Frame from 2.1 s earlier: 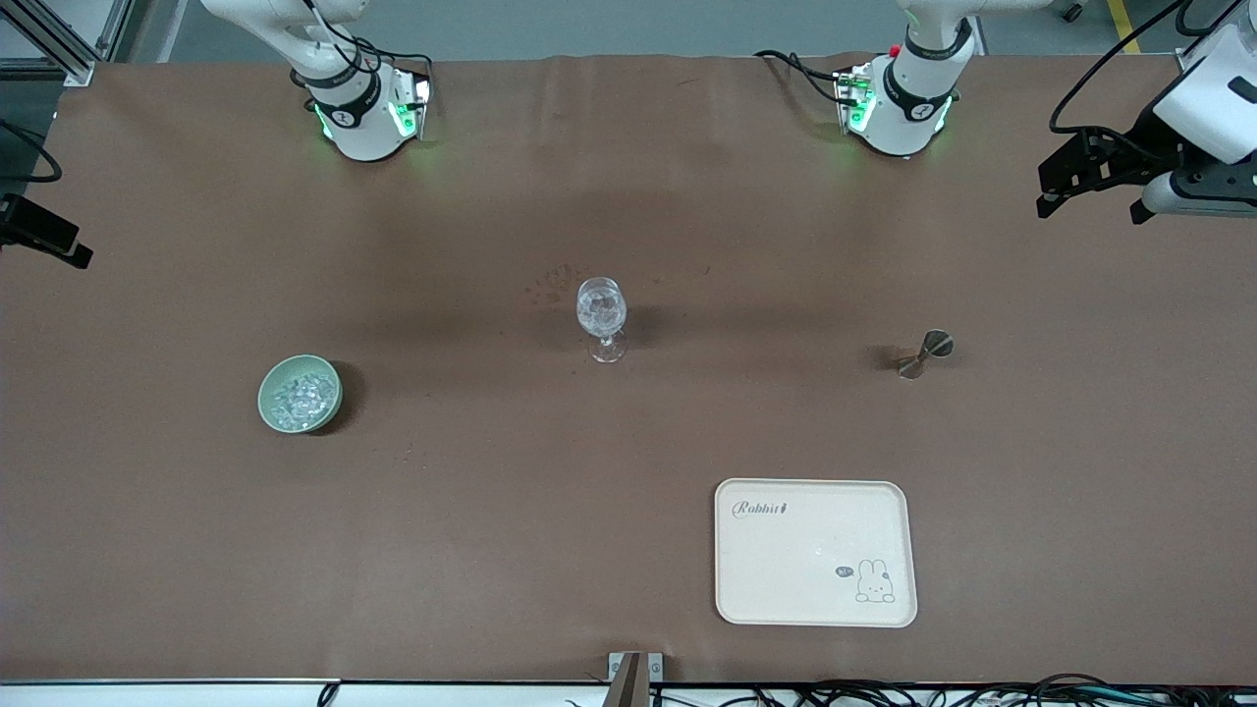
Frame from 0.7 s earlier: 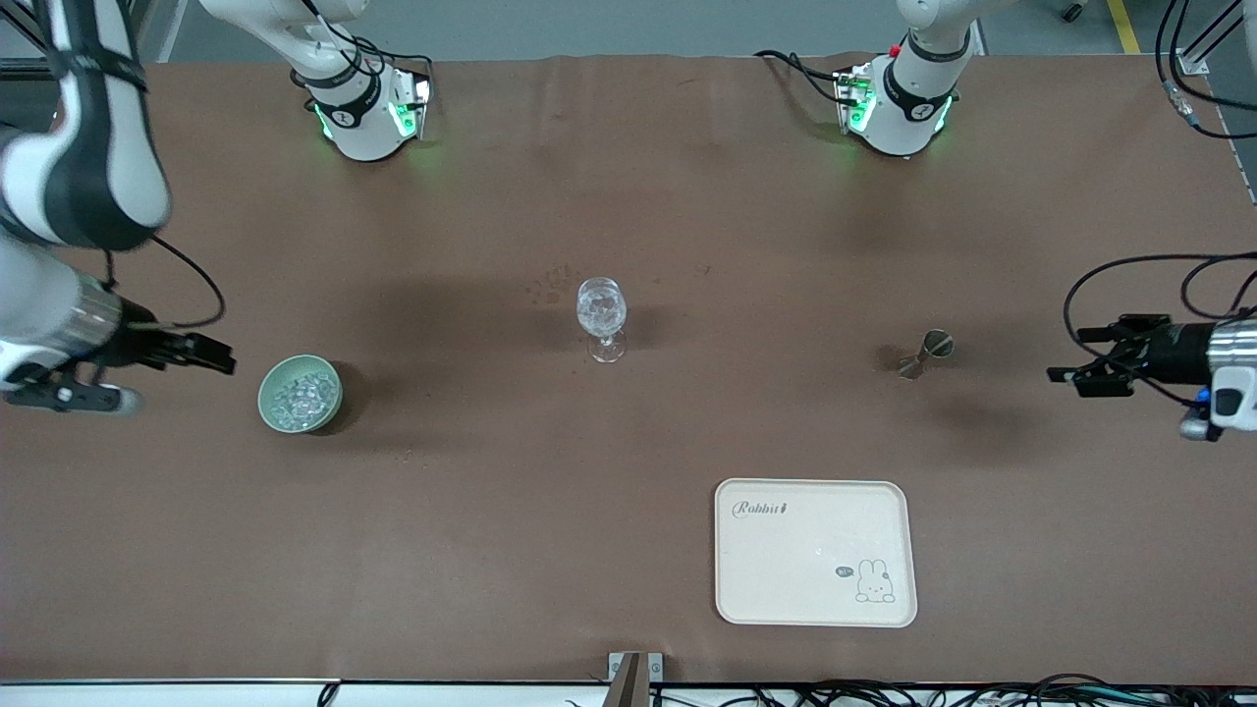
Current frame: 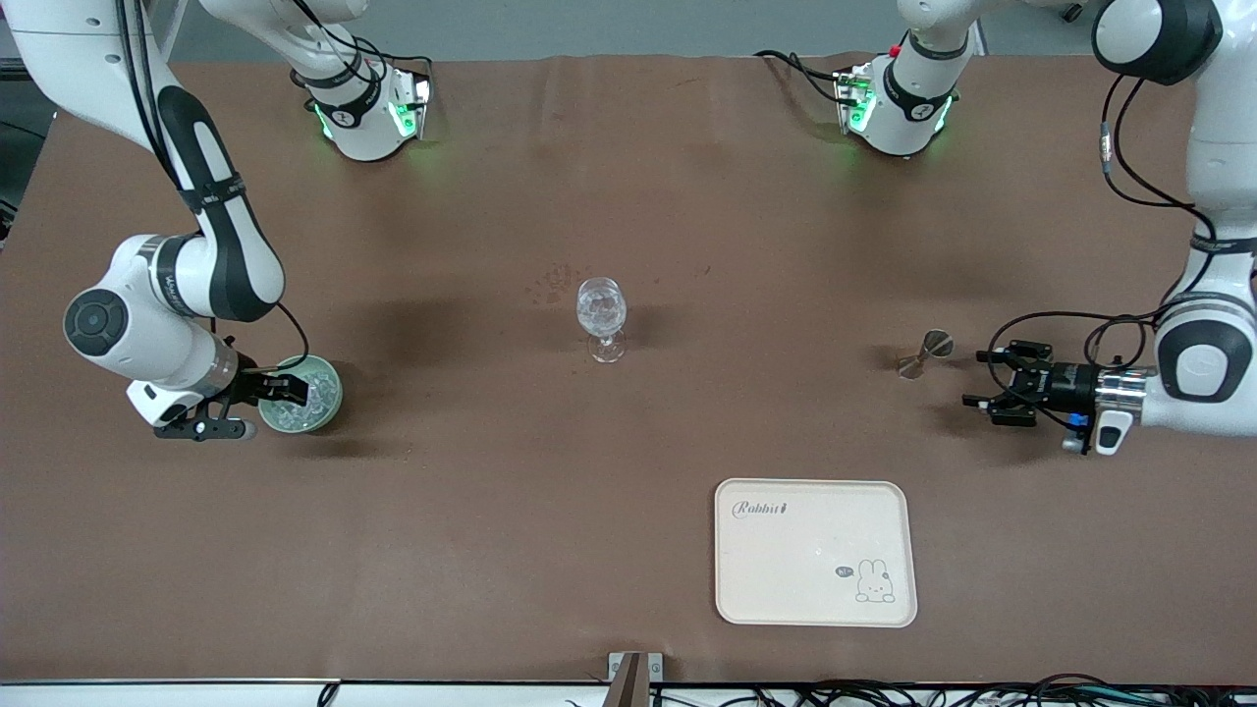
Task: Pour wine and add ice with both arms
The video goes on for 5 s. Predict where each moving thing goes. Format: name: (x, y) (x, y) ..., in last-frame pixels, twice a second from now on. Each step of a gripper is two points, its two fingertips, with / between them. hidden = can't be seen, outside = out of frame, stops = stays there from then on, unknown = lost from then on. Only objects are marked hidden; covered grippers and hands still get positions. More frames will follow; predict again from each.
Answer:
steel jigger: (925, 353) (925, 353) (924, 353) (922, 352) (910, 351) (853, 350) (791, 339) (722, 314) (654, 289) (633, 280) (628, 285)
clear ice cube: (308, 395) (308, 395) (308, 395) (308, 395) (309, 395) (310, 393) (283, 392) (216, 390) (149, 387) (75, 324) (69, 284)
robot's left gripper: (962, 398)/(974, 357) (921, 382)/(930, 345) (910, 371)/(919, 340) (907, 361)/(912, 342) (895, 360)/(898, 350) (843, 353)/(847, 343) (755, 352)/(760, 340) (699, 323)/(704, 310) (665, 300)/(669, 287) (653, 289)/(656, 276) (644, 297)/(646, 284)
robot's right gripper: (255, 399)/(300, 399) (275, 393)/(309, 393) (283, 394)/(312, 393) (288, 394)/(314, 393) (291, 393)/(314, 392) (292, 391)/(315, 390) (298, 391)/(311, 390) (275, 395)/(289, 395) (151, 390)/(168, 393) (48, 297)/(69, 300) (61, 274)/(81, 276)

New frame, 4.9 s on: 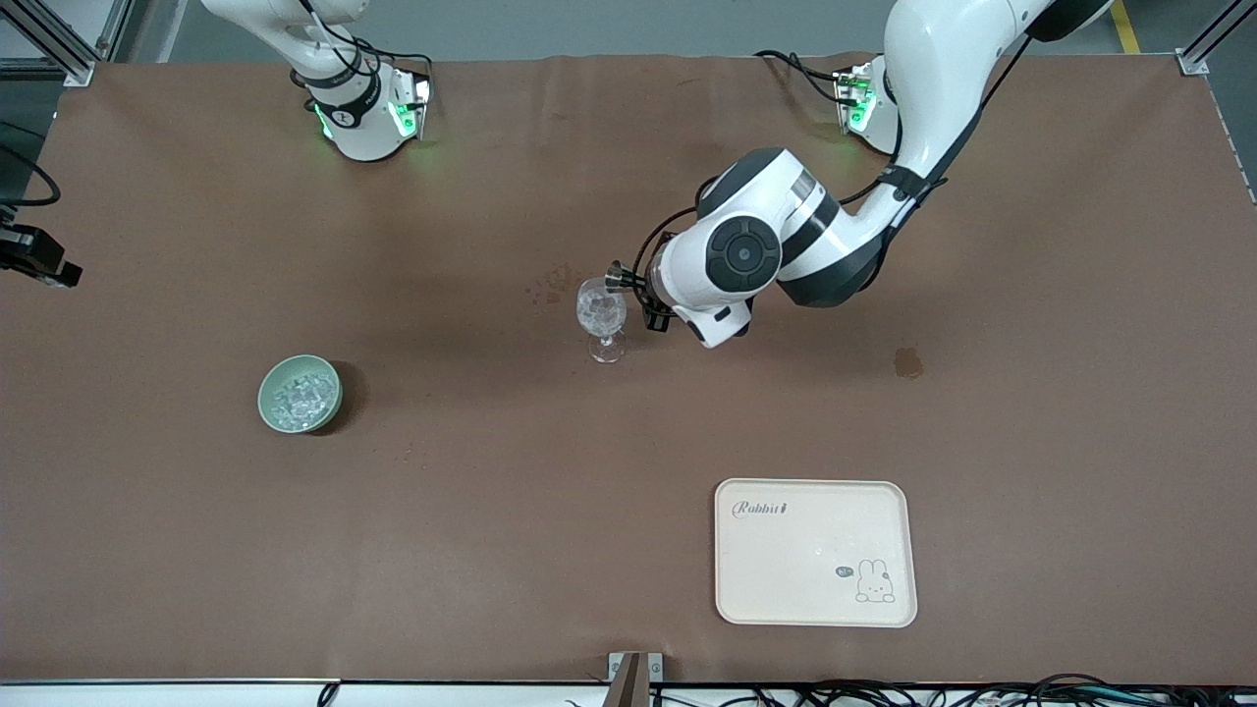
steel jigger: (628, 283) (627, 295) (629, 296) (632, 298) (639, 299) (643, 302) (646, 304) (646, 307) (648, 311) (662, 336) (686, 372)
clear ice cube: (67, 285) (77, 283) (78, 284) (78, 285) (79, 285) (79, 285) (79, 285) (79, 285) (79, 285) (85, 286) (107, 286)
robot's left gripper: (645, 294)/(647, 280) (644, 307)/(646, 294) (656, 306)/(658, 293) (650, 304)/(652, 291) (644, 300)/(647, 287) (646, 306)/(651, 293) (644, 311)/(650, 300) (640, 317)/(647, 306) (642, 320)/(650, 309) (649, 326)/(657, 315) (690, 389)/(695, 376)
robot's right gripper: (57, 274)/(77, 277) (67, 274)/(87, 276) (68, 274)/(88, 276) (68, 275)/(89, 277) (69, 275)/(89, 277) (69, 275)/(89, 277) (69, 276)/(89, 278) (70, 276)/(90, 278) (70, 276)/(91, 278) (70, 276)/(91, 278) (93, 277)/(113, 280)

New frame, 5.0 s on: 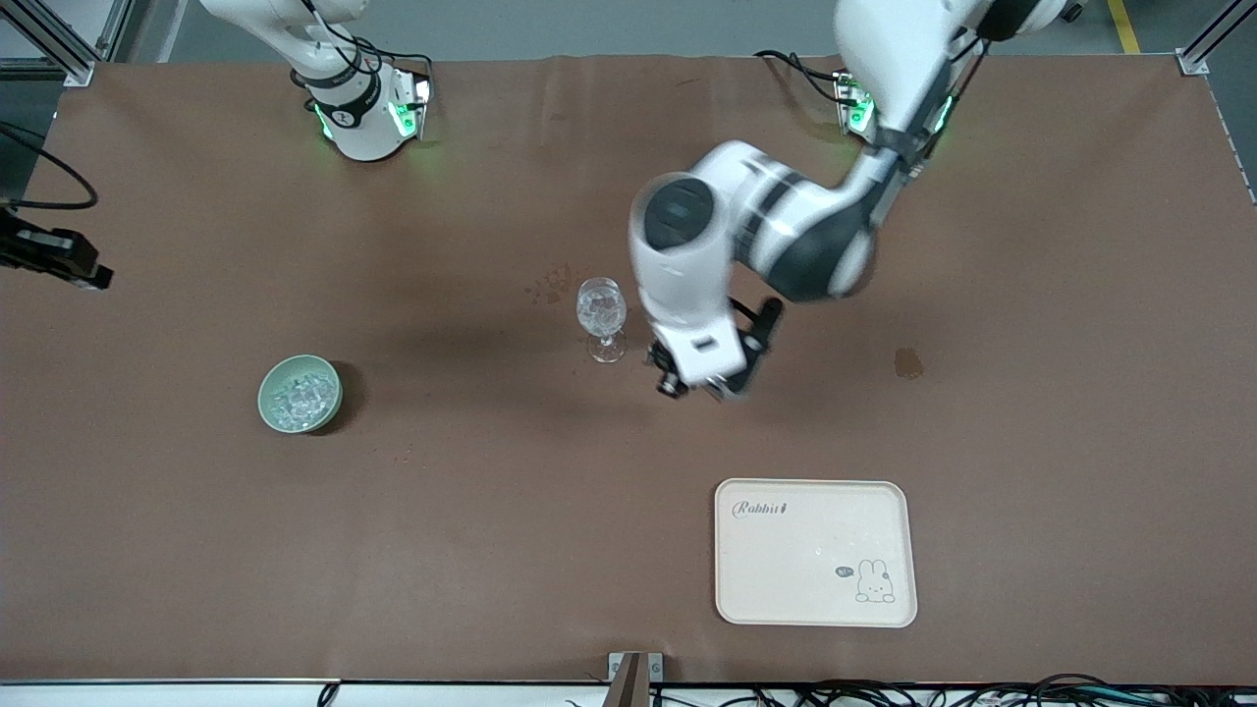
steel jigger: (682, 367) (763, 460) (838, 523) (860, 547) stops
clear ice cube: (94, 287) (317, 280) (506, 287) (583, 295) (606, 306) stops
robot's left gripper: (687, 383)/(693, 370) (777, 492)/(779, 477) (831, 550)/(827, 536) (867, 567)/(861, 553) (848, 565)/(842, 551) (846, 554)/(840, 541) (859, 568)/(838, 521) (934, 549)/(940, 499) (1014, 473)/(1058, 446) (1074, 395)/(1145, 379) (1074, 300)/(1161, 294)
robot's right gripper: (88, 277)/(108, 279) (301, 273)/(319, 279) (497, 281)/(513, 288) (571, 283)/(585, 290) (585, 294)/(598, 301) (585, 294)/(598, 302) (585, 292)/(598, 299) (588, 290)/(601, 297) (593, 284)/(607, 291) (592, 285)/(605, 292) (583, 279)/(614, 296)

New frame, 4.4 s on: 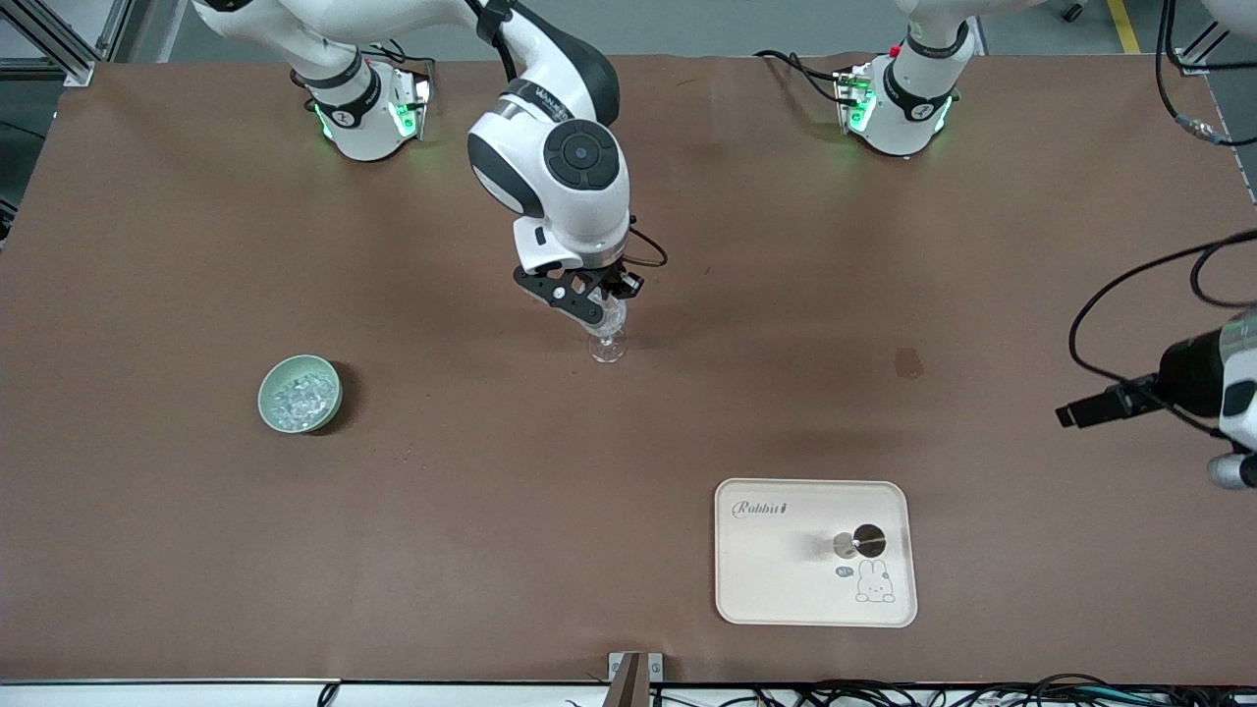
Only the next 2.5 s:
robot's left gripper: (1062, 418)/(1125, 397) (1095, 326)/(1180, 317) (1028, 250)/(1115, 247) (1011, 218)/(1096, 217) (1014, 221)/(1098, 225) (1067, 240)/(1150, 245)
robot's right gripper: (592, 285)/(605, 292) (584, 280)/(613, 296) (550, 290)/(601, 317) (329, 306)/(398, 337) (51, 296)/(137, 319) outside/(50, 270)

